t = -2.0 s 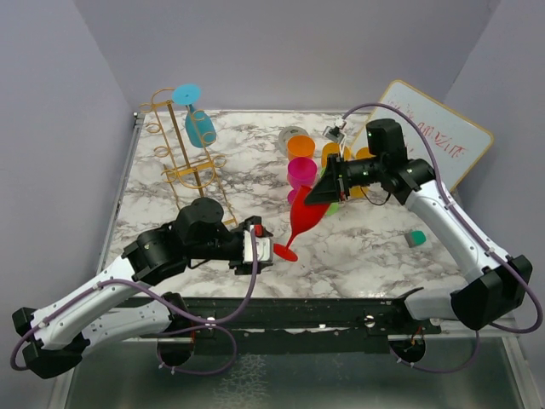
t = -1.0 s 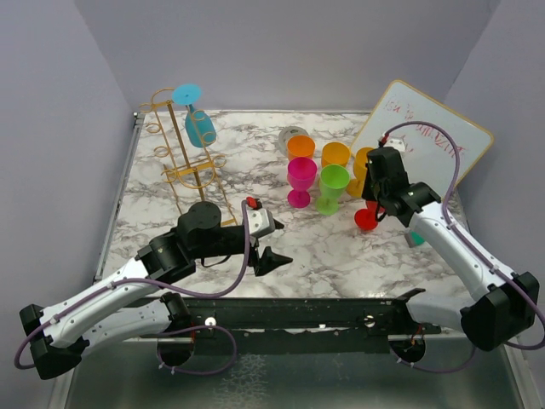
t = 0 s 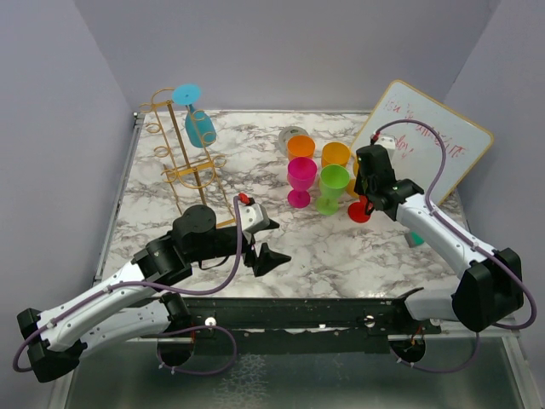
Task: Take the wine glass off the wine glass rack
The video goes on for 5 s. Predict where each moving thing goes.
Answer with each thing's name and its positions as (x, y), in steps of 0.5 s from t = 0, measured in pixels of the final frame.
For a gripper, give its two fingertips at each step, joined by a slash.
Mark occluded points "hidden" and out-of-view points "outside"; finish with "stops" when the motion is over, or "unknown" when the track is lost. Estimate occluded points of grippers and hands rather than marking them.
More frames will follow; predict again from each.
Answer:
gold wire glass rack: (186, 162) (186, 162) (186, 162) (186, 162) (186, 162) (186, 162) (184, 163) (177, 166) (169, 171) (165, 174) (164, 175)
robot's left gripper: (281, 228)/(291, 258) (280, 227)/(292, 256) (282, 223)/(294, 252) (273, 223)/(284, 255) (271, 226)/(281, 259) (270, 227)/(280, 259) (269, 227)/(279, 260) (268, 225)/(279, 257) (263, 210)/(279, 241) (253, 155)/(285, 176) (206, 106)/(242, 108)
robot's right gripper: (362, 181)/(366, 181) (364, 172)/(369, 173) (347, 158)/(357, 158) (291, 190)/(300, 187) (253, 236)/(261, 231) (242, 239)/(249, 235) (236, 241)/(244, 237) (209, 249)/(216, 246) (205, 252)/(213, 249) (225, 240)/(233, 235) (236, 239)/(245, 234)

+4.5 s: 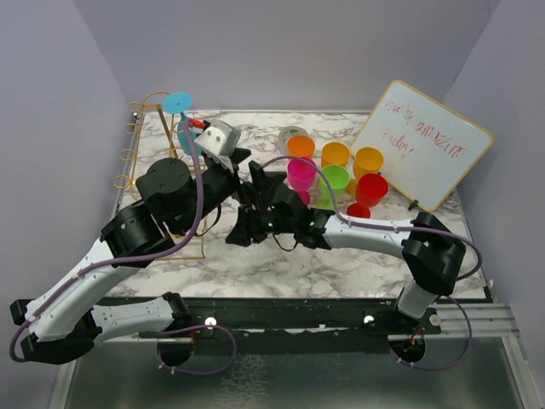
blue wine glass: (187, 125) (188, 125) (188, 125) (188, 125) (188, 125) (189, 125) (189, 125) (187, 124) (185, 128) (217, 137) (240, 153)
robot's left gripper: (252, 152)/(285, 172) (204, 105)/(240, 107) (155, 100)/(189, 94) (146, 118)/(171, 107) (160, 117)/(175, 106) (164, 113)/(174, 102) (170, 112)/(177, 105) (173, 107)/(175, 104) (173, 104)/(174, 102) (173, 98)/(173, 97) (175, 100)/(180, 96)
robot's right gripper: (226, 240)/(235, 235) (236, 238)/(245, 233) (233, 219)/(243, 214) (215, 134)/(226, 135) (210, 139)/(220, 140) (215, 140)/(224, 141) (218, 137)/(227, 137) (217, 144)/(226, 144) (218, 147)/(227, 147) (219, 149)/(228, 150) (232, 139)/(246, 138)

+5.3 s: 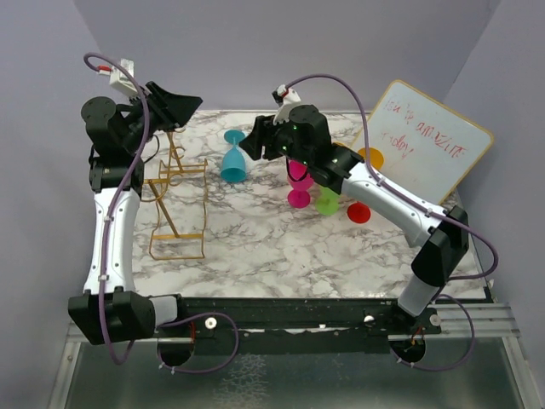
blue wine glass: (233, 158) (217, 158) (217, 158) (217, 158) (217, 157) (216, 151) (215, 144) (233, 156) (253, 180) (270, 200) (277, 206)
robot's left gripper: (190, 98)/(198, 96) (187, 113)/(200, 117) (182, 135)/(198, 140) (191, 152)/(207, 160) (201, 159)/(215, 169) (208, 160)/(220, 169) (204, 157)/(217, 166) (203, 151)/(217, 158) (260, 169)/(275, 180) (256, 170)/(273, 181) (267, 191)/(282, 201)
robot's right gripper: (240, 144)/(255, 139) (227, 182)/(239, 168) (220, 183)/(230, 165) (215, 181)/(225, 164) (221, 174)/(226, 165) (228, 161)/(228, 161) (235, 145)/(235, 145) (261, 155)/(262, 155) (282, 182)/(282, 182) (290, 194)/(290, 193) (292, 199)/(293, 199)

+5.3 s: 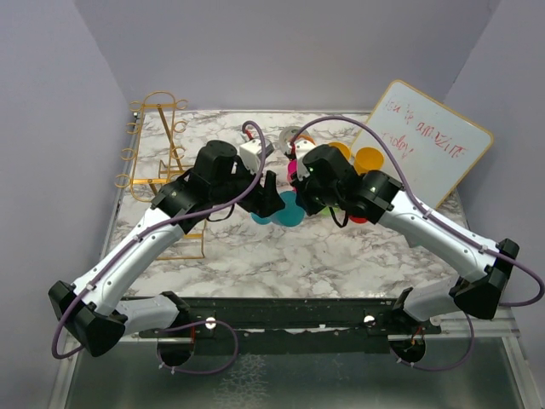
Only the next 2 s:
blue wine glass: (281, 210) (295, 217) (306, 220) stops
robot's left gripper: (269, 194)/(284, 205) (263, 196)/(282, 208) (258, 194)/(278, 206) (258, 183)/(281, 196) (253, 131)/(283, 137)
robot's right gripper: (299, 200)/(299, 200) (319, 214)/(319, 214) (322, 214)/(329, 209) (318, 188)/(343, 176) (363, 135)/(395, 138)

